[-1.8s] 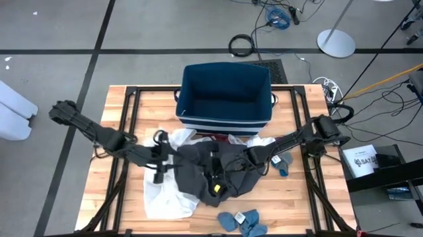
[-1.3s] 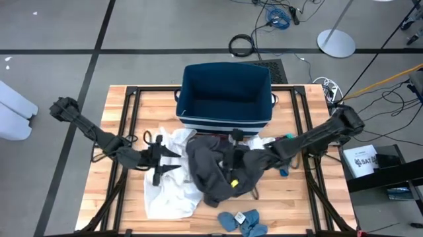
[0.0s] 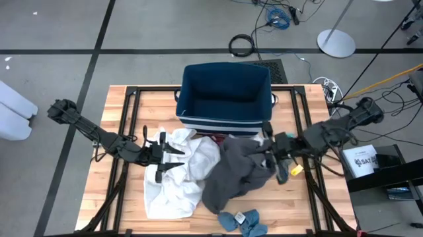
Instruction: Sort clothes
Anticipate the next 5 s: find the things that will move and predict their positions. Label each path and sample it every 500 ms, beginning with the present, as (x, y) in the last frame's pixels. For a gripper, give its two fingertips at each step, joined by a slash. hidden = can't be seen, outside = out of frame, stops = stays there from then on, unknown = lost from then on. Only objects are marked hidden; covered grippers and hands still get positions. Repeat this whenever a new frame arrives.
dark gray garment: (237, 171) (233, 179) (235, 180) (235, 180) (236, 180) (238, 180) (240, 182) (240, 184) (238, 188) stops
robot's left gripper: (185, 154)/(185, 164) (199, 160)/(198, 169) (203, 161)/(201, 170) (201, 163)/(198, 172) stops
robot's right gripper: (246, 159)/(246, 159) (240, 171)/(240, 171) (229, 182)/(230, 180) (222, 185)/(223, 174) (234, 182)/(238, 171) (240, 179)/(237, 167) (234, 180)/(229, 169) (229, 179)/(225, 169) (225, 188)/(221, 178) (225, 187)/(223, 177) (226, 182)/(225, 181)

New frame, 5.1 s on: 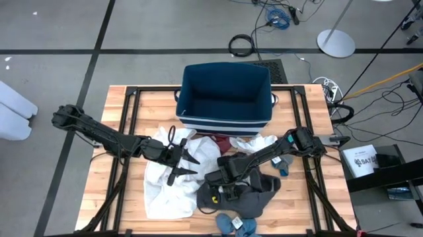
dark gray garment: (239, 188) (244, 180) (243, 171) (241, 154) (237, 129) (234, 108) (229, 103) (223, 99) (226, 103) (229, 107) (229, 108)
robot's right gripper: (226, 180)/(226, 179) (233, 172)/(232, 172) (240, 159)/(240, 159) (248, 147)/(248, 146) (246, 133)/(246, 132) (242, 81)/(242, 80) (222, 53)/(223, 53) (225, 96)/(225, 95) (228, 110)/(228, 109) (230, 109)/(233, 99) (223, 94)/(229, 82)

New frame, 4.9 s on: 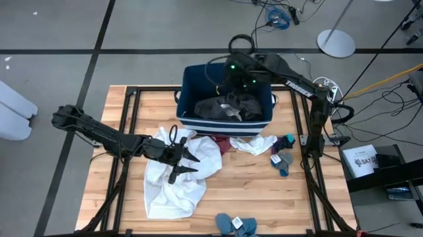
robot's left gripper: (200, 162)/(198, 171) (200, 161)/(198, 170) (184, 153)/(182, 162) (174, 146)/(172, 155) (175, 148)/(173, 157) (178, 158)/(175, 167) (181, 162)/(177, 171) stops
robot's right gripper: (226, 95)/(231, 83) (215, 106)/(220, 94) (226, 141)/(227, 125) (241, 160)/(242, 143) (237, 172)/(236, 158) (225, 175)/(224, 162) (212, 179)/(211, 165) (200, 171)/(200, 158) (198, 167)/(199, 157) (200, 160)/(200, 160) (223, 133)/(223, 133)

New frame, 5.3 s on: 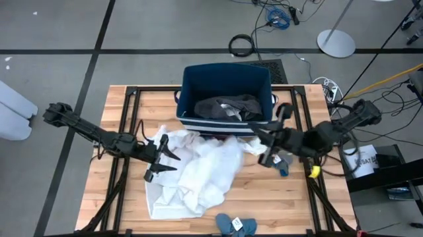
robot's left gripper: (181, 161)/(177, 170) (180, 163)/(176, 172) (180, 163)/(176, 172) (180, 163)/(176, 172) (180, 163)/(176, 172) (180, 163)/(176, 172) (179, 162)/(174, 172) (189, 166)/(184, 176) (194, 163)/(196, 174) (188, 156)/(193, 165) (189, 151)/(195, 158)
robot's right gripper: (249, 124)/(249, 124) (230, 159)/(230, 157) (240, 154)/(246, 148) (239, 150)/(248, 147) (237, 150)/(245, 148) (232, 150)/(240, 149) (229, 152)/(229, 152) (203, 152)/(203, 152) (186, 152)/(186, 152) (185, 147)/(185, 147) (185, 145)/(185, 145)

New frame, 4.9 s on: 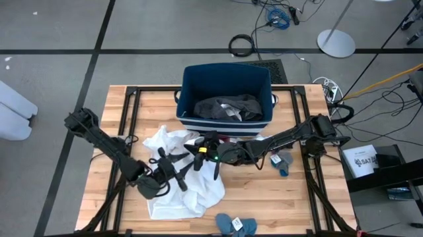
robot's left gripper: (189, 153)/(195, 161) (187, 146)/(194, 153) (191, 152)/(191, 153) (194, 169)/(194, 169) (178, 165)/(178, 165) (151, 174)/(151, 174) (137, 173)/(137, 173) (139, 175)/(139, 175) (147, 176)/(147, 176) (158, 176)/(158, 176) (159, 180)/(159, 181)
robot's right gripper: (185, 145)/(185, 145) (186, 150)/(186, 150) (186, 158)/(186, 158) (187, 164)/(188, 157) (212, 172)/(211, 158) (229, 178)/(228, 165) (218, 171)/(217, 159) (208, 168)/(206, 156) (208, 164)/(207, 163) (212, 164)/(212, 164) (219, 171)/(219, 171)

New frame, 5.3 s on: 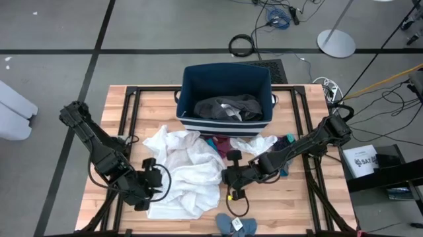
robot's left gripper: (162, 185)/(162, 191) (166, 180)/(165, 191) (165, 181)/(164, 192) (163, 184)/(161, 195) (176, 169)/(175, 181) (187, 163)/(185, 174) (190, 165)/(189, 175) (184, 164)/(184, 165) (173, 159)/(173, 160) (145, 182)/(145, 182) (148, 185)/(148, 185)
robot's right gripper: (223, 176)/(223, 176) (225, 177)/(225, 177) (226, 179)/(226, 179) (226, 180)/(226, 180) (226, 180)/(226, 180) (227, 179)/(227, 179) (227, 179)/(227, 179) (228, 176)/(227, 169) (221, 181)/(224, 169) (223, 183)/(224, 171) (218, 183)/(218, 171)

